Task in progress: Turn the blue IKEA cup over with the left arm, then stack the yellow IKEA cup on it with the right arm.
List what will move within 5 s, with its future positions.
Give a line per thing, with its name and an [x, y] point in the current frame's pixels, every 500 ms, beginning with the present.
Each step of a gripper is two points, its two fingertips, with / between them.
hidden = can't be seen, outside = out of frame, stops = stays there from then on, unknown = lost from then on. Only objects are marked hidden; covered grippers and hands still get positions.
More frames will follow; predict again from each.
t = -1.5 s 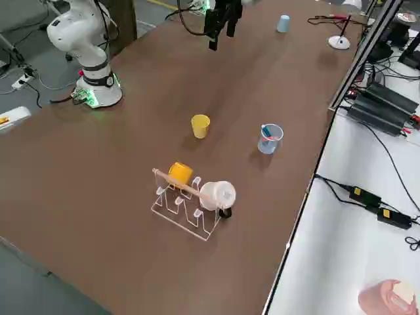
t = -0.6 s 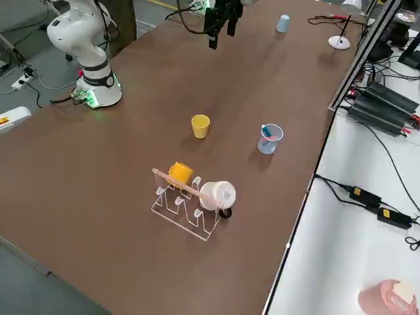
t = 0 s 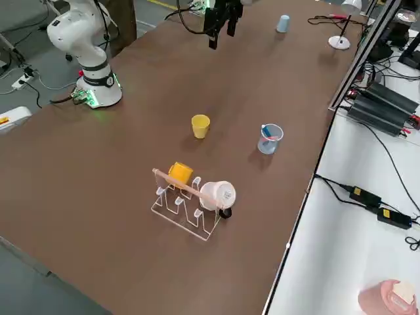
robot's left gripper: outside outside outside outside outside [285, 1]/[296, 8] [281, 12]/[292, 17] [281, 16]/[293, 21] [282, 19]/[294, 23] [281, 21]/[292, 26] [279, 24]/[290, 29]
robot's right gripper: [213, 47]/[229, 35] [214, 46]/[230, 34] [216, 46]/[232, 34] [217, 46]/[233, 34] [217, 45]/[232, 33] [217, 45]/[232, 33] [216, 46]/[232, 34] [212, 49]/[228, 37] [206, 64]/[220, 51] [201, 83]/[214, 70] [195, 92]/[206, 79]

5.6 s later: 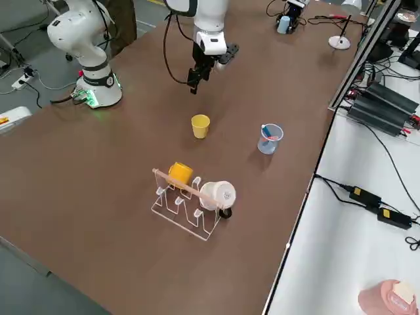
light blue plastic cup: [283, 24] [287, 22] [290, 14] [293, 5] [293, 2] [289, 7] [285, 12] [267, 31] [258, 40] [251, 47] [244, 53]
robot's left gripper: [278, 26]/[286, 30] [282, 24]/[290, 27] [286, 11]/[295, 15] [287, 0]/[296, 5] outside/[300, 1] [290, 7]/[300, 9] [282, 16]/[293, 17] [270, 29]/[278, 32] [259, 43]/[265, 47] [254, 48]/[260, 53] [246, 54]/[250, 60]
robot's right gripper: [194, 92]/[205, 80] [195, 101]/[207, 89] [192, 116]/[203, 104] [193, 127]/[203, 115] [192, 130]/[202, 118] [192, 132]/[202, 119] [194, 136]/[203, 123] [195, 139]/[203, 127] [198, 137]/[200, 133] stops

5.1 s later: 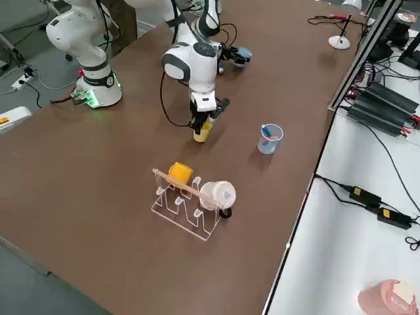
yellow plastic cup: [202, 131] [205, 126] [209, 121] [213, 115] [219, 109] [225, 102] [236, 86] [247, 69] [253, 56] [251, 51] [248, 48]
robot's left gripper: [246, 55]/[250, 60] [244, 53]/[250, 60] [244, 53]/[250, 60] [242, 47]/[248, 53] [252, 30]/[262, 34] [272, 16]/[286, 15] outside outside outside outside outside
robot's right gripper: [198, 133]/[199, 132] [204, 123]/[205, 122] [206, 120]/[206, 120] [206, 120]/[207, 119] [209, 116]/[209, 116] [218, 106]/[218, 105] [233, 86]/[233, 85] [244, 67]/[245, 67] [251, 58]/[251, 57] [248, 52]/[249, 52] [243, 50]/[244, 49]

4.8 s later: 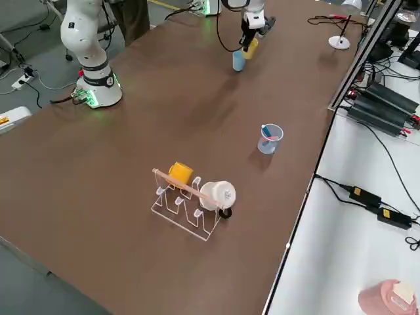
yellow plastic cup: [249, 48] [246, 47] [243, 46] [241, 47] [242, 49] [243, 51] [241, 54] [240, 57] stops
robot's right gripper: [245, 51]/[246, 50] [241, 48]/[241, 47] [237, 47]/[238, 46] [238, 50]/[239, 49] [240, 50]/[240, 49] [240, 52]/[240, 51] [237, 54]/[245, 47] [244, 63]/[253, 53] [251, 75]/[259, 63] [246, 96]/[252, 82] [227, 105]/[239, 90]

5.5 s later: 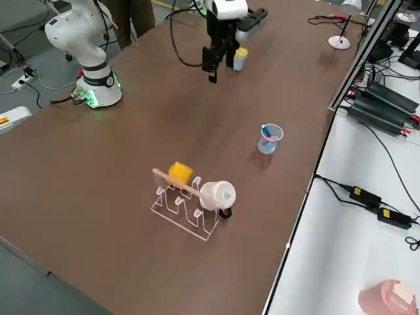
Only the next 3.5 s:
robot's right gripper: [213, 80]/[229, 66] [211, 65]/[228, 51] [212, 57]/[229, 44] [211, 53]/[228, 41] [212, 52]/[228, 39] [212, 51]/[228, 39] [213, 50]/[229, 38] [215, 48]/[230, 35]

